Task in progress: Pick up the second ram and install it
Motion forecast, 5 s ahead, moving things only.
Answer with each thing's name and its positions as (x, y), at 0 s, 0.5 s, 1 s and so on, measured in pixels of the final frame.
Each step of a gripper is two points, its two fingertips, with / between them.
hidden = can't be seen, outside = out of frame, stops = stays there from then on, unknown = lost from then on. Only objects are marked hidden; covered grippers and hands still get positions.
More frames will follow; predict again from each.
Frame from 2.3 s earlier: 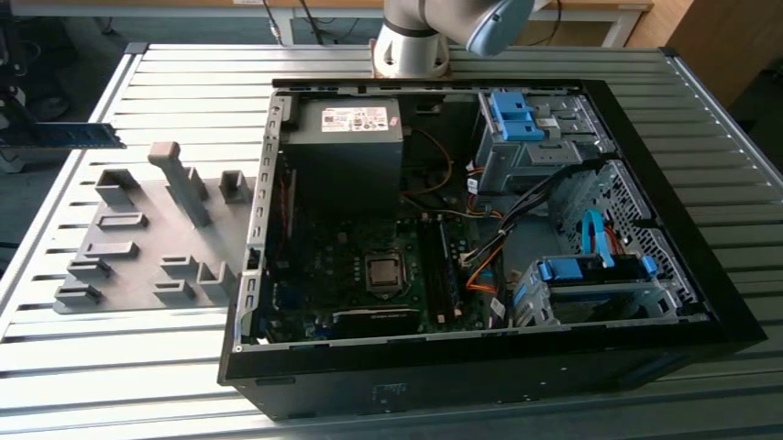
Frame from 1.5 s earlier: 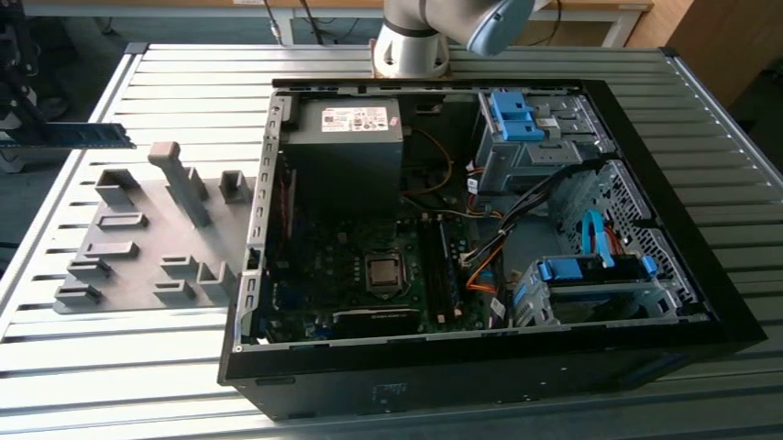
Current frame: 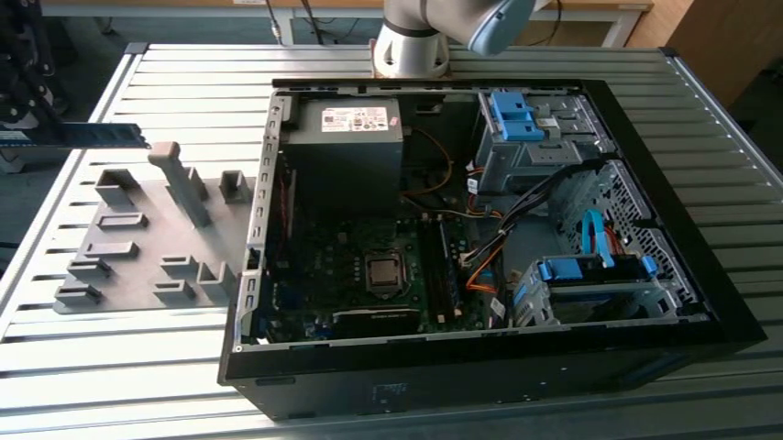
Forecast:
blue RAM stick: (54, 136) (60, 136) (65, 136) (70, 136) (72, 136) (74, 136) (80, 135) (87, 134) (92, 134) (97, 134) (102, 134)
gripper: (65, 141)/(63, 145) (71, 141)/(69, 145) (76, 141)/(74, 145) (79, 141)/(77, 145) (79, 141)/(77, 145) (83, 141)/(81, 145) (90, 141)/(88, 144) (95, 141)/(94, 144) (100, 141)/(99, 144) (105, 141)/(104, 144) (110, 141)/(108, 144)

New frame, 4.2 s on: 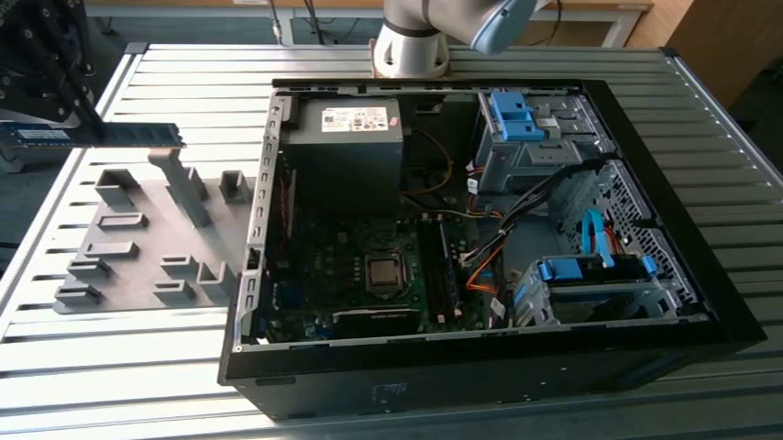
blue RAM stick: (94, 134) (99, 134) (104, 134) (108, 134) (114, 134) (117, 134) (121, 134) (126, 134) (131, 134) (136, 133) (140, 133)
gripper: (102, 141)/(101, 144) (107, 141)/(105, 144) (111, 141)/(110, 144) (115, 140)/(114, 144) (119, 140)/(118, 144) (123, 140)/(122, 144) (127, 140)/(125, 144) (130, 140)/(128, 144) (134, 140)/(132, 144) (139, 140)/(138, 144) (145, 140)/(144, 143)

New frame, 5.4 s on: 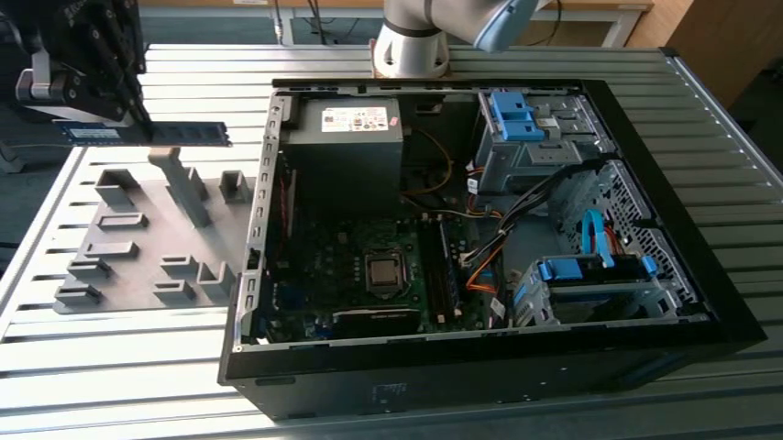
blue RAM stick: (144, 133) (150, 133) (154, 133) (159, 133) (164, 133) (169, 133) (173, 133) (177, 133) (182, 132) (187, 132) (192, 132)
gripper: (149, 140)/(148, 143) (154, 140)/(153, 143) (159, 140)/(157, 143) (163, 140)/(162, 143) (168, 140)/(167, 143) (172, 139)/(171, 143) (176, 139)/(175, 143) (181, 139)/(179, 143) (185, 139)/(184, 143) (189, 139)/(188, 143) (193, 139)/(192, 143)

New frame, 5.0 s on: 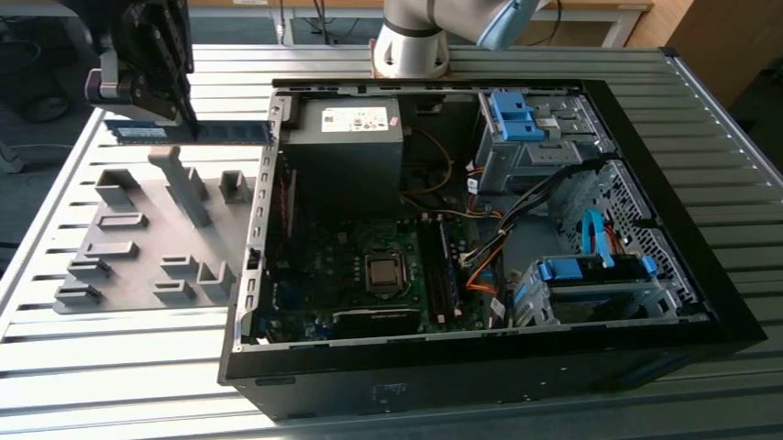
blue RAM stick: (192, 132) (198, 132) (204, 132) (210, 132) (215, 132) (221, 131) (228, 131) (233, 131) (239, 131) (245, 131) (250, 131)
gripper: (193, 139)/(192, 143) (199, 139)/(198, 142) (205, 139)/(204, 142) (211, 139)/(210, 142) (217, 139)/(216, 142) (223, 139)/(222, 142) (228, 138)/(228, 142) (233, 138)/(233, 142) (238, 138)/(238, 142) (244, 138)/(243, 142) (249, 138)/(249, 141)

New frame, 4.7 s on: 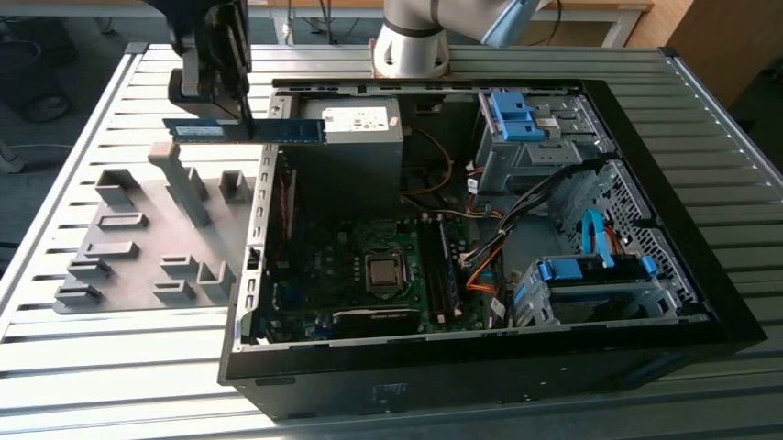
blue RAM stick: (247, 131) (253, 130) (258, 130) (264, 130) (269, 130) (274, 130) (279, 130) (285, 130) (290, 130) (296, 130) (301, 130)
gripper: (246, 138)/(245, 141) (251, 138)/(251, 141) (257, 138)/(256, 141) (262, 138)/(261, 141) (267, 138)/(267, 141) (273, 138)/(272, 141) (278, 137)/(277, 141) (283, 137)/(282, 141) (288, 137)/(287, 141) (293, 137)/(293, 141) (299, 137)/(298, 140)

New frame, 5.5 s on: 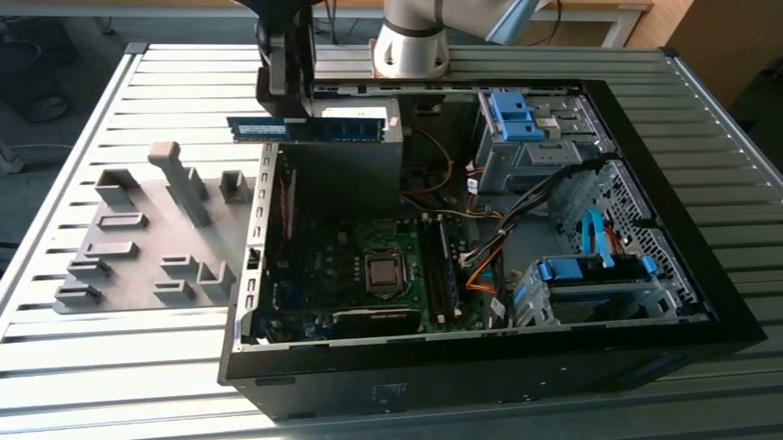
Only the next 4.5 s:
blue RAM stick: (307, 130) (313, 130) (318, 130) (323, 130) (329, 129) (334, 128) (341, 128) (349, 128) (356, 128) (362, 128)
gripper: (304, 137)/(304, 140) (309, 137)/(309, 140) (315, 137)/(314, 140) (320, 137)/(320, 140) (325, 137)/(325, 140) (330, 136)/(330, 140) (335, 136)/(335, 140) (340, 136)/(340, 139) (351, 136)/(351, 139) (357, 136)/(357, 139)

